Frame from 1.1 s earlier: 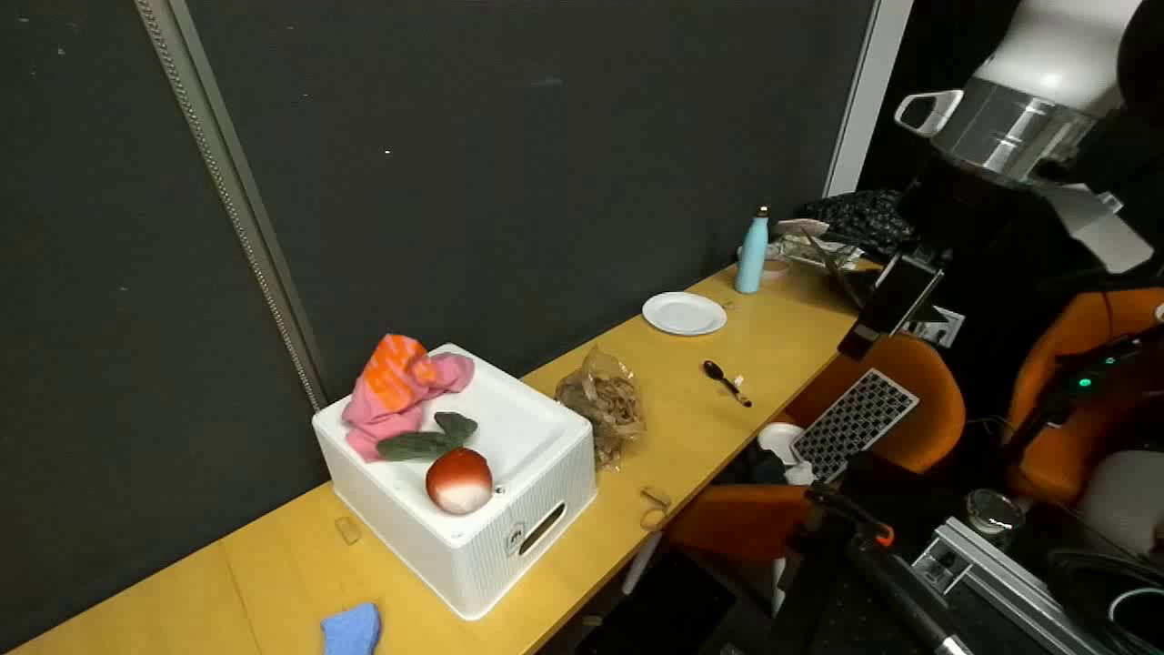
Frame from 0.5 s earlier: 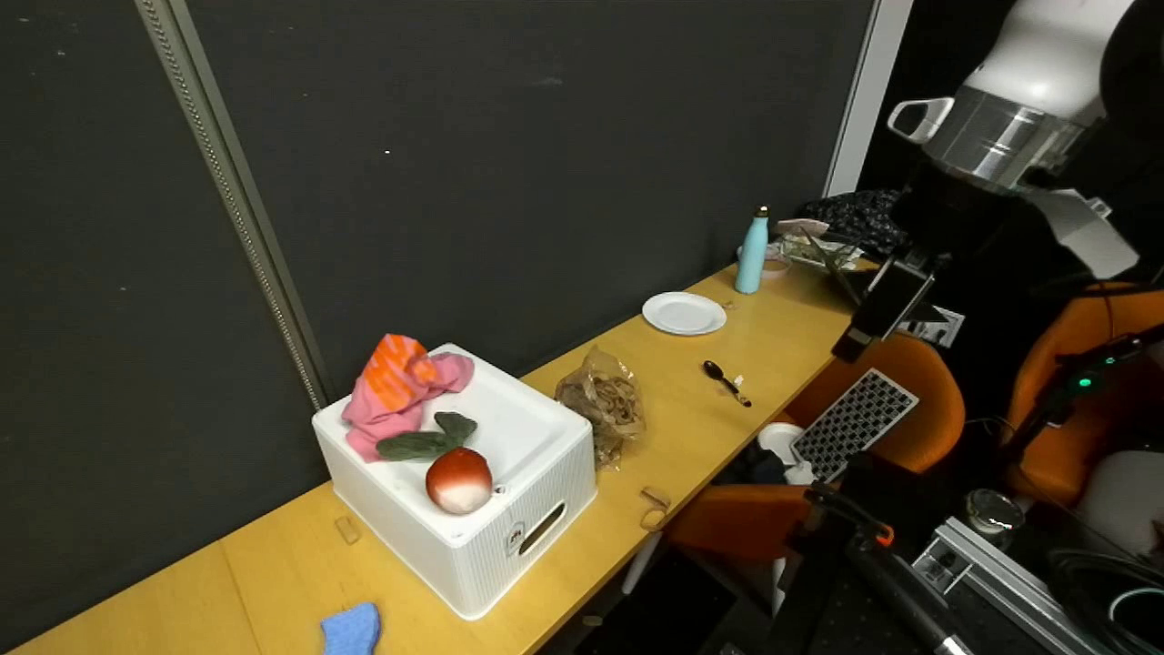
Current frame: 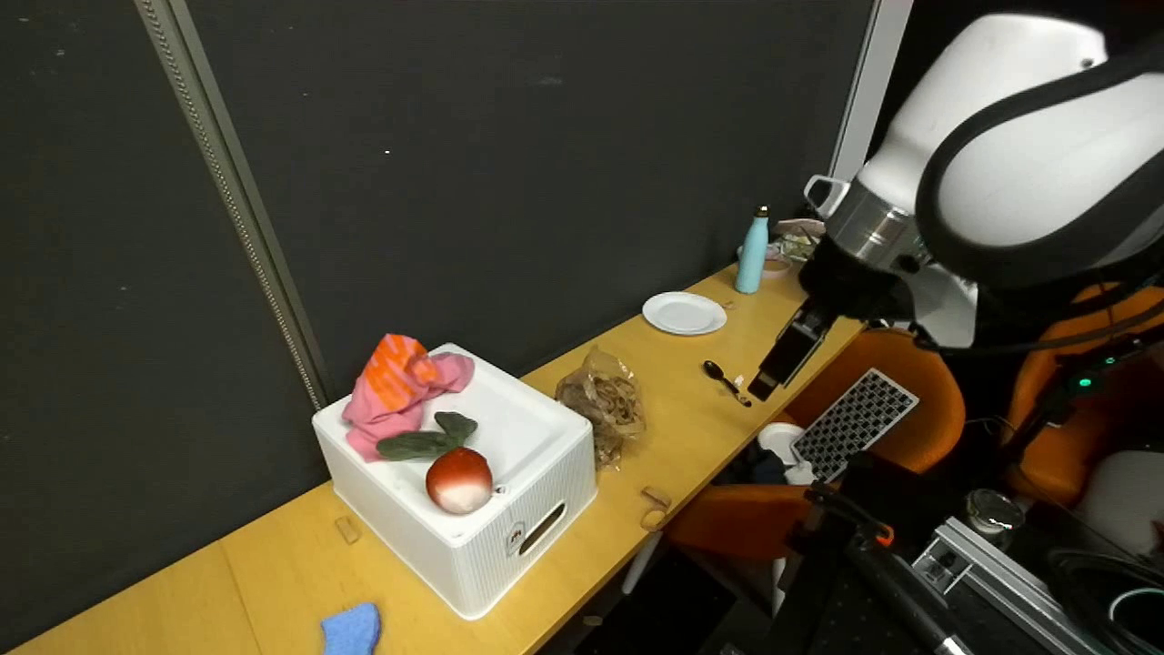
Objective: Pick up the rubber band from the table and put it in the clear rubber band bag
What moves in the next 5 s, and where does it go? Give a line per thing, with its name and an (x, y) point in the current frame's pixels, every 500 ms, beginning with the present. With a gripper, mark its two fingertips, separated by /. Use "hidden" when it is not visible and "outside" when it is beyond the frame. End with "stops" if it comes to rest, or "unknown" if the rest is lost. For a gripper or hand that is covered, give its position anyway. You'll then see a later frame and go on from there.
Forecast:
tan rubber band: (653, 508) (653, 508) (653, 508) (653, 508) (653, 508) (652, 509) (651, 510) (650, 498) (648, 480) (649, 435) (646, 400)
gripper: (784, 358)/(759, 392) (770, 401)/(740, 430) (727, 434)/(701, 465) (709, 445)/(686, 476) (683, 476)/(661, 510) (672, 483)/(652, 518) (665, 496)/(655, 513) (659, 501)/(659, 502) (654, 477)/(654, 478) (661, 408)/(660, 409) (654, 392)/(654, 393)

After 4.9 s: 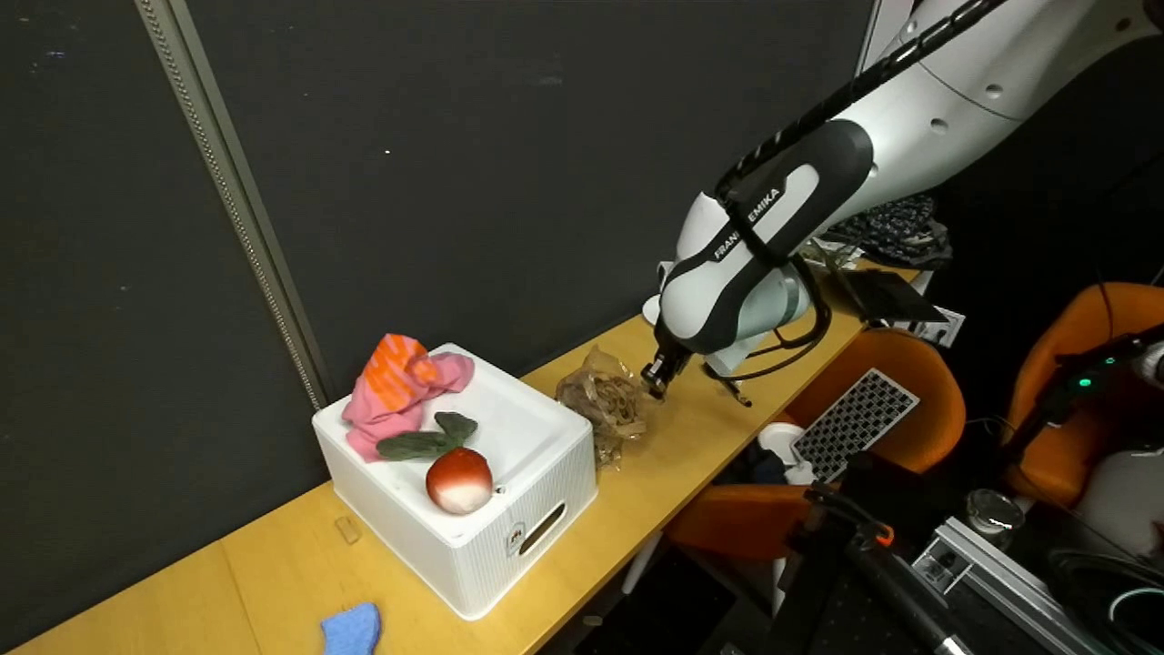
tan rubber band: (649, 402) (636, 395) (623, 391) (612, 389) (606, 389) stops
gripper: (658, 394)/(657, 395) (644, 385)/(643, 385) (631, 382)/(630, 383) (619, 378)/(618, 379) (610, 381)/(608, 384) (616, 369)/(600, 389) (613, 356)/(586, 385) (610, 344)/(577, 373) (601, 349)/(568, 379) (551, 338)/(513, 371) (557, 287)/(511, 315)

